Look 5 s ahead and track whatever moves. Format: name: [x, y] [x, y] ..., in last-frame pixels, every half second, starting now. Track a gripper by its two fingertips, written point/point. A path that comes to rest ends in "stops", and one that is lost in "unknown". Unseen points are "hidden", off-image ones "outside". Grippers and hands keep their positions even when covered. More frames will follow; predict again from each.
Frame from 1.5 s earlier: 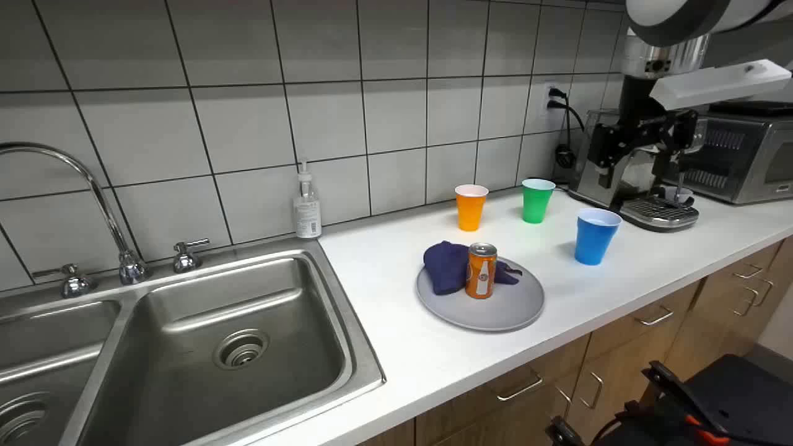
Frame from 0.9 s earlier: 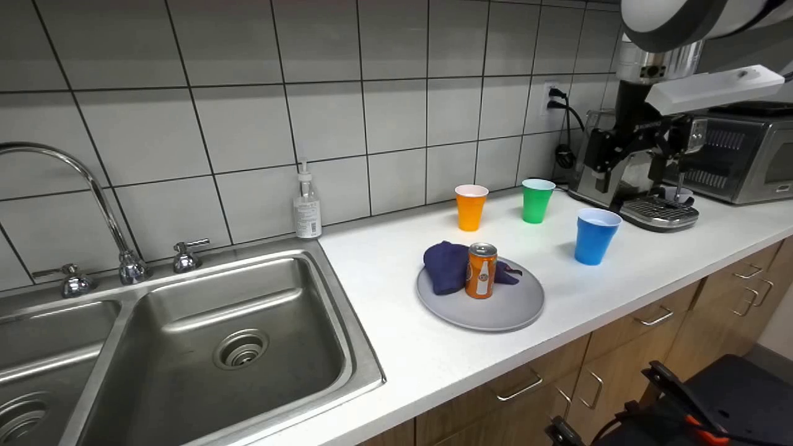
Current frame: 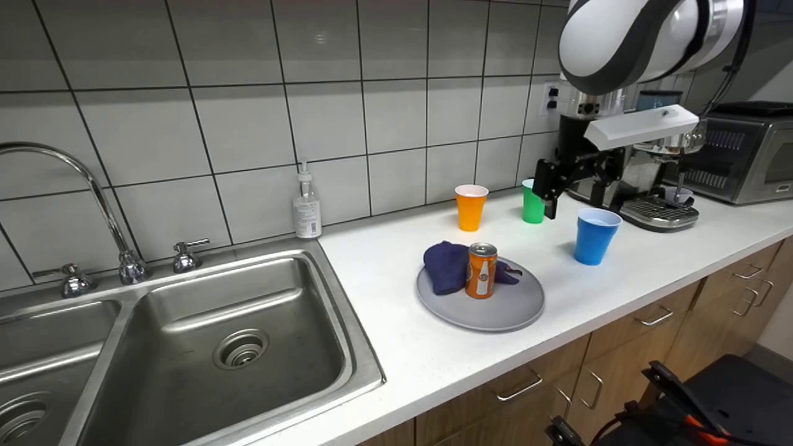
orange soda can: [481, 270] [481, 270] [481, 270] [481, 270] [481, 270] [481, 270] [482, 270] [482, 270] [473, 266] [453, 260] [438, 275]
gripper: [593, 204]/[553, 216] [555, 215]/[515, 225] [534, 225]/[495, 234] [525, 237]/[486, 246] [517, 246]/[478, 256] [509, 252]/[471, 261] [503, 257]/[471, 265] [499, 259]/[474, 265] [491, 252]/[466, 258] [469, 245]/[445, 254] [450, 257]/[426, 269]

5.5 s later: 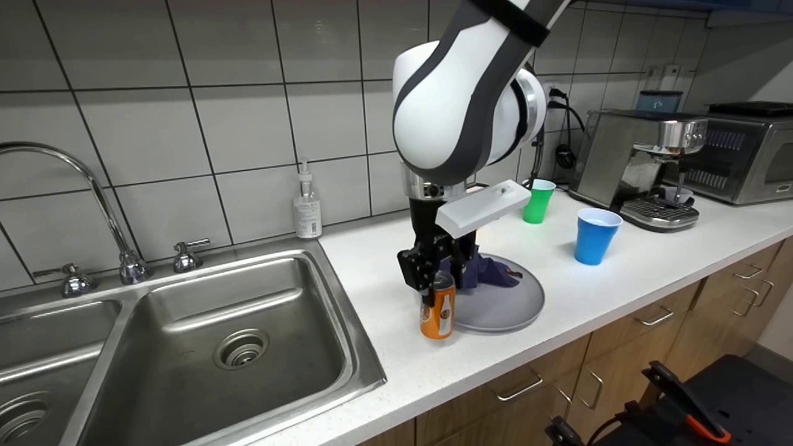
orange soda can: [437, 306] [446, 316] [446, 320] stops
gripper: [454, 286]/[431, 302] [462, 296]/[440, 314] [462, 298]/[441, 316] [459, 300]/[438, 318] [461, 294]/[435, 318] [463, 261]/[433, 286] [484, 236]/[450, 253] [502, 223]/[464, 234] [501, 225]/[464, 236] [504, 233]/[461, 240] [496, 243]/[450, 244]

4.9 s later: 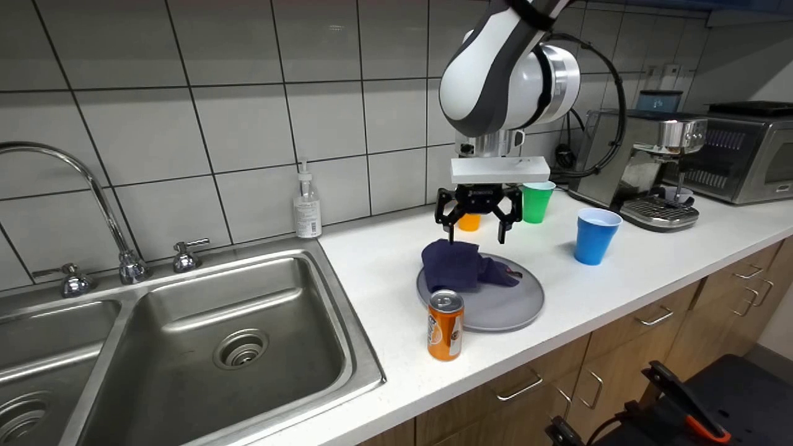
dark blue cloth: [462, 266] [462, 266] [462, 267] [464, 269] [466, 270] [467, 270] [465, 267] [461, 253] [450, 244] [430, 244] [408, 246]
gripper: [499, 241]/[453, 243] [486, 251]/[443, 248] [483, 261]/[443, 255] [489, 275]/[451, 268] [481, 278]/[455, 273] [468, 277]/[463, 276] [466, 272]/[462, 271] [459, 243]/[455, 242] [445, 229]/[441, 228] [426, 224]/[422, 223] [401, 227]/[397, 226]

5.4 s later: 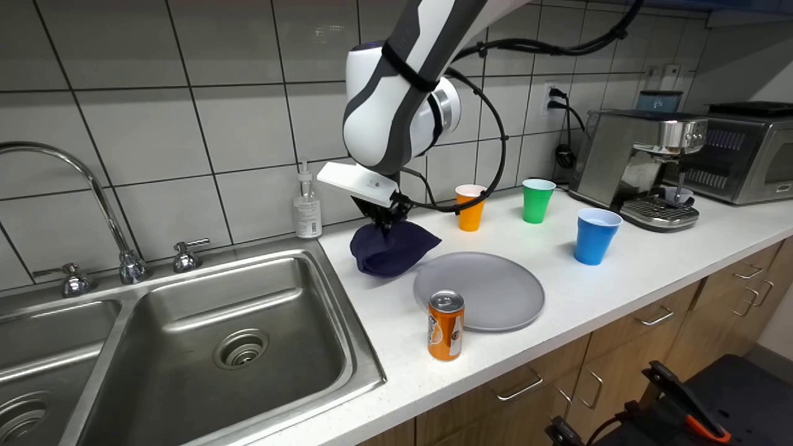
dark blue cloth: [390, 248] [390, 255] [390, 260] [390, 264] stops
gripper: [385, 233]/[381, 232] [383, 245]/[379, 244] [390, 250]/[384, 249] [404, 247]/[378, 240] [421, 236]/[386, 227] [449, 227]/[417, 218] [452, 228]/[420, 219] [452, 228]/[420, 219] [452, 227]/[420, 218] [462, 218]/[433, 205] [475, 205]/[450, 190]

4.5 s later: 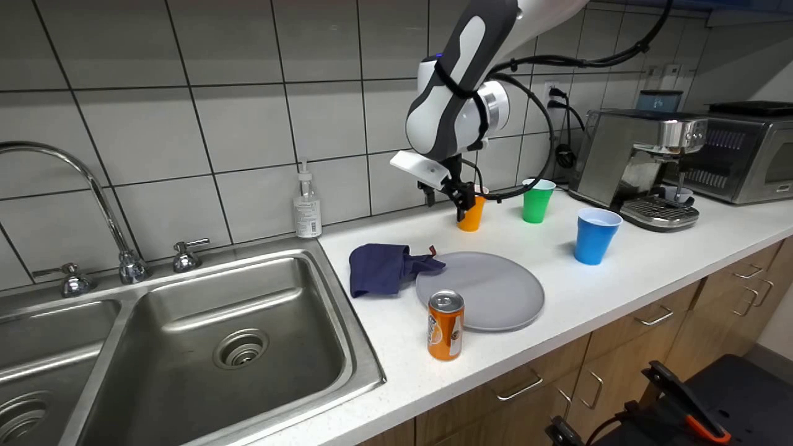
orange plastic cup: [471, 207] [471, 207] [471, 207] [471, 207] [471, 207] [471, 207] [469, 206] [465, 199] [459, 195] [452, 197] [444, 202]
gripper: [460, 219]/[432, 206] [474, 206]/[449, 191] [481, 202]/[459, 187] [484, 205]/[465, 189] [485, 210]/[466, 194] [480, 211]/[469, 202] [476, 206]/[475, 206] [475, 202]/[474, 201] [471, 189]/[471, 188] [464, 193]/[463, 192] [459, 199]/[458, 199]

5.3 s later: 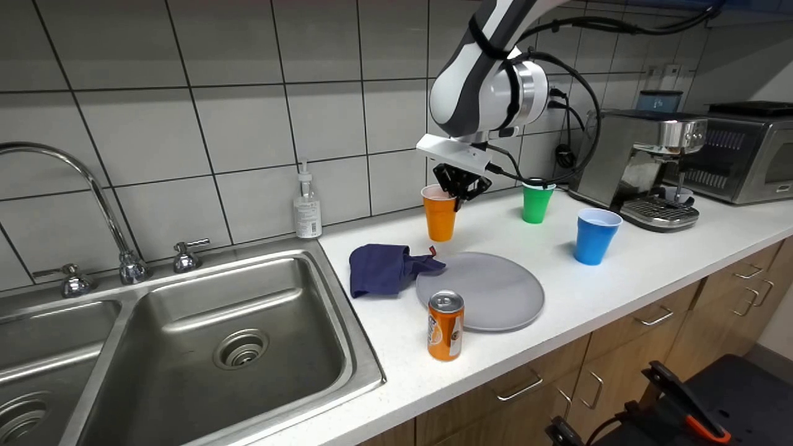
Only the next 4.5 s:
orange plastic cup: [440, 212] [436, 228] [437, 244] [436, 256] [439, 260] [440, 263] stops
gripper: [456, 209]/[455, 209] [454, 223]/[453, 223] [455, 239]/[454, 238] [455, 248]/[454, 248] [457, 252]/[456, 252] [459, 256]/[458, 256] [466, 258]/[455, 257] [477, 241]/[442, 237] [488, 221]/[447, 215] [488, 224]/[447, 218]

